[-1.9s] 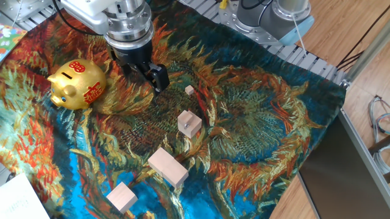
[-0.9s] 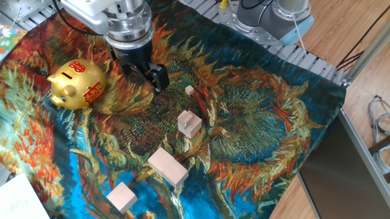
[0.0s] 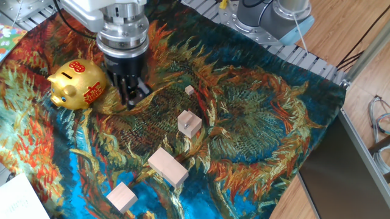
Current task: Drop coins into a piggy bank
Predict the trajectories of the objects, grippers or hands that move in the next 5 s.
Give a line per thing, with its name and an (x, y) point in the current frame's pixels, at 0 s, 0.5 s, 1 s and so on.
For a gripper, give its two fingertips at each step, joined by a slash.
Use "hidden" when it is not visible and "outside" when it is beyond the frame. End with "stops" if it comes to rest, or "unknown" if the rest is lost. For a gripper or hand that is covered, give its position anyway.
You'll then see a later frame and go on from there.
gripper: (130, 105)/(130, 104) (125, 109)/(123, 107) (134, 109)/(129, 105) (143, 103)/(138, 99) (144, 98)/(137, 94) (150, 100)/(142, 96) (155, 101)/(146, 97) (157, 107)/(148, 102) (162, 112)/(154, 108) (170, 124)/(159, 118) (170, 129)/(160, 123)

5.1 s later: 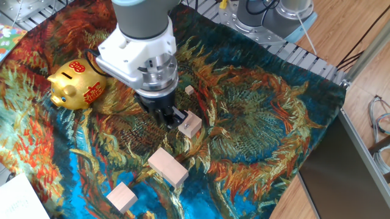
gripper: (171, 129)/(160, 123) (175, 133)/(165, 126) (176, 134)/(166, 128) (178, 135)/(167, 128) (179, 132)/(169, 126) (183, 136)/(173, 129) (185, 135)/(175, 129) (187, 134)/(177, 128) (186, 135)/(177, 129) (186, 137)/(176, 131) (185, 140)/(175, 134)

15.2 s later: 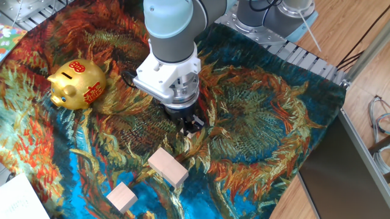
gripper: (189, 134)/(181, 130) (187, 133)/(184, 131) (188, 133)/(187, 133) (190, 135)/(189, 135) (188, 136)/(188, 136) (187, 137)/(187, 137) (185, 139)/(185, 139) (183, 127)/(182, 127) (178, 120)/(178, 119) (168, 107)/(167, 107) (160, 102)/(160, 102)

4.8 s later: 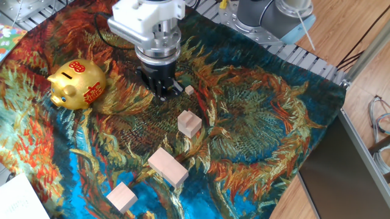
gripper: (162, 103)/(162, 103) (144, 96)/(144, 95) (128, 87)/(128, 87) (115, 77)/(115, 77) (114, 77)/(114, 77) (114, 77)/(114, 77) (108, 70)/(108, 70) (106, 67)/(106, 67) (96, 66)/(95, 66) (89, 66)/(88, 66) (84, 63)/(83, 63)

